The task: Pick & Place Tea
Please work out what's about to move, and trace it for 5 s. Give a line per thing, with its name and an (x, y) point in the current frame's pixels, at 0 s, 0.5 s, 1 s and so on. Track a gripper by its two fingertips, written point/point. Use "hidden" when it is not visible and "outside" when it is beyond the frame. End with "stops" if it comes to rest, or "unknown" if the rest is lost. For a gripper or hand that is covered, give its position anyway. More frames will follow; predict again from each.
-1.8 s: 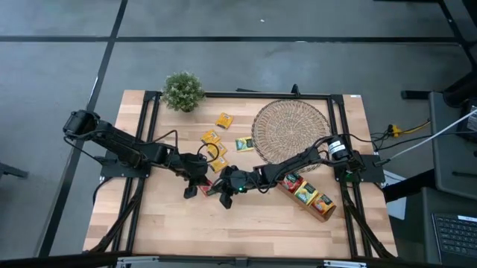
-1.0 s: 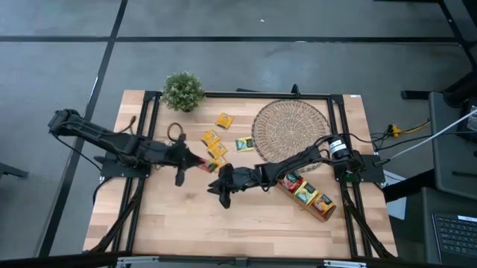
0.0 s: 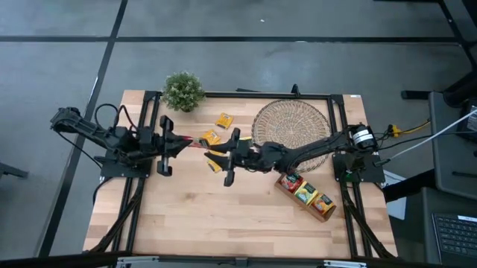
red tea bag: (197, 142) (197, 145) (197, 148) (204, 159) (231, 182) (260, 194) (286, 188) (288, 181) stops
robot's left gripper: (192, 140)/(192, 140) (192, 140)/(192, 141) (195, 141)/(195, 143) (198, 145)/(198, 151) (201, 150)/(201, 157) (206, 157)/(205, 163) (211, 161)/(210, 167) stops
robot's right gripper: (204, 153)/(206, 147) (205, 151)/(207, 145) (206, 149)/(206, 148) (208, 160)/(208, 160) (237, 185)/(237, 184) (265, 200)/(266, 200) (293, 192)/(293, 192) (295, 185)/(295, 185) stops

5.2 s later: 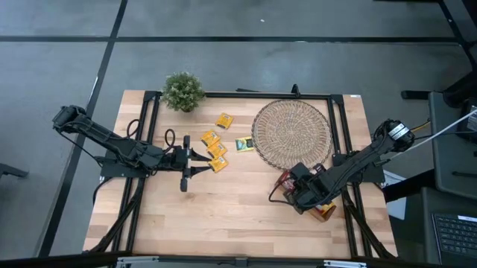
yellow tea bag: (218, 164) (218, 164) (218, 164) (218, 164) (218, 164) (217, 166) (217, 179) (216, 192) (216, 197) stops
robot's left gripper: (212, 161)/(212, 167) (212, 161)/(212, 167) (213, 160)/(213, 166) (220, 154)/(221, 159) (217, 158)/(217, 159) (214, 167)/(214, 167) (210, 186)/(210, 186) (212, 197)/(212, 197) (214, 194)/(214, 194) (207, 186)/(207, 187) (207, 185)/(207, 185)
robot's right gripper: (297, 182)/(297, 182) (294, 183)/(298, 180) (273, 176)/(277, 173) (252, 170)/(255, 166) (246, 163)/(249, 159) (240, 168)/(243, 164) (232, 182)/(234, 178) (229, 192)/(231, 188) (228, 193)/(228, 191) (223, 198)/(223, 198) (222, 206)/(222, 206)

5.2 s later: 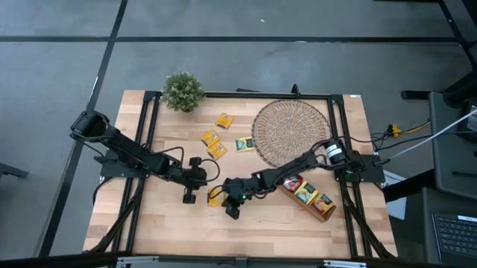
yellow tea bag: (216, 197) (216, 195) (216, 192) (216, 192) (216, 191) (215, 193) (209, 194) (203, 189) (202, 182) (204, 179) (208, 179)
robot's left gripper: (207, 184)/(207, 185) (207, 184)/(207, 185) (207, 182)/(208, 185) (211, 184)/(211, 191) (211, 189)/(211, 190) (210, 191)/(210, 191) (202, 191)/(202, 191) (195, 190)/(195, 190) (195, 180)/(194, 180) (197, 181)/(197, 181) (200, 177)/(200, 177)
robot's right gripper: (224, 206)/(224, 206) (225, 201)/(225, 201) (226, 198)/(226, 198) (226, 198)/(226, 198) (225, 197)/(225, 197) (224, 201)/(225, 199) (225, 206)/(225, 201) (225, 207)/(226, 202) (214, 194)/(215, 192) (211, 178)/(212, 177) (208, 178)/(208, 176)

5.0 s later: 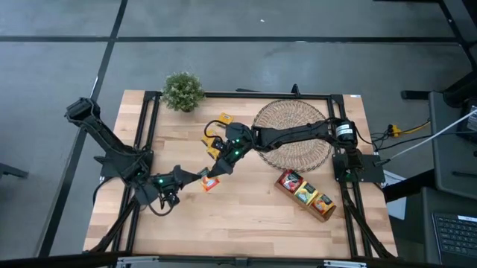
yellow tea bag: (208, 179) (210, 182) (224, 191) hidden hidden hidden hidden hidden hidden hidden hidden
robot's left gripper: (200, 177)/(200, 177) (201, 177)/(201, 178) (200, 170)/(200, 174) (213, 166)/(212, 172) (215, 160)/(215, 166) (214, 162)/(213, 167) (212, 164)/(211, 169) (214, 164)/(213, 168) stops
robot's right gripper: (208, 178)/(208, 176) (208, 178)/(208, 177) (221, 191)/(221, 191) (230, 185)/(230, 185) (225, 171)/(225, 171) (222, 168)/(222, 167) (221, 167)/(221, 167) stops

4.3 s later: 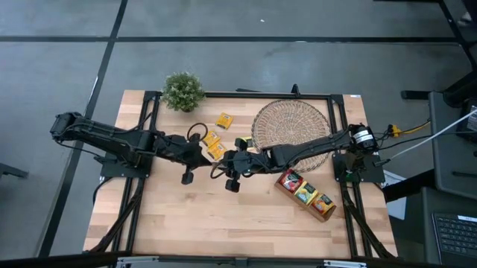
yellow tea bag: hidden hidden hidden hidden (233, 191) (248, 199) (278, 203) (303, 204) (310, 203) (318, 203) (321, 203)
robot's left gripper: (211, 164)/(211, 164) (216, 166)/(216, 166) (213, 167)/(213, 167) (213, 167)/(213, 167) (212, 168)/(212, 168) (212, 168)/(212, 168) (213, 168)/(213, 168) (215, 167)/(215, 168) (220, 162)/(220, 163) (222, 159)/(222, 159) (222, 159)/(222, 159)
robot's right gripper: (218, 168)/(220, 162) (218, 169)/(220, 163) (220, 167)/(220, 165) (220, 168)/(220, 167) (227, 184)/(227, 184) (249, 197)/(249, 197) (273, 201)/(273, 201) (311, 202)/(311, 202) (325, 205)/(325, 205) (326, 198)/(326, 198) (327, 200)/(333, 198)

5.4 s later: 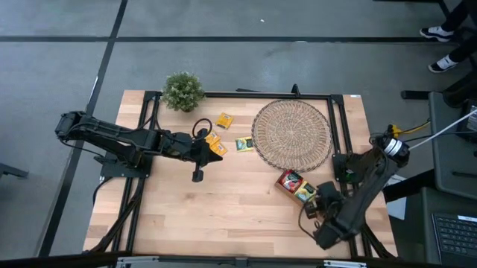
yellow tea bag: (217, 150) (217, 150) (217, 150) (217, 150) (216, 155) (215, 174) (215, 185) stops
robot's left gripper: (222, 159)/(222, 159) (222, 157)/(222, 157) (228, 150)/(228, 150) (215, 148)/(215, 148) (215, 154)/(215, 154) (214, 181)/(214, 181) (215, 188)/(215, 188) (203, 181)/(203, 181) (199, 180)/(199, 180) (195, 183)/(195, 183) (190, 180)/(190, 180)
robot's right gripper: (322, 197)/(328, 195) (275, 184)/(279, 180) (246, 178)/(249, 173) (244, 171)/(246, 167) (242, 170)/(244, 166) (242, 173)/(244, 169) (234, 178)/(235, 174) (221, 190)/(221, 189) (222, 192)/(222, 192) (221, 189)/(221, 189) (221, 188)/(221, 187)

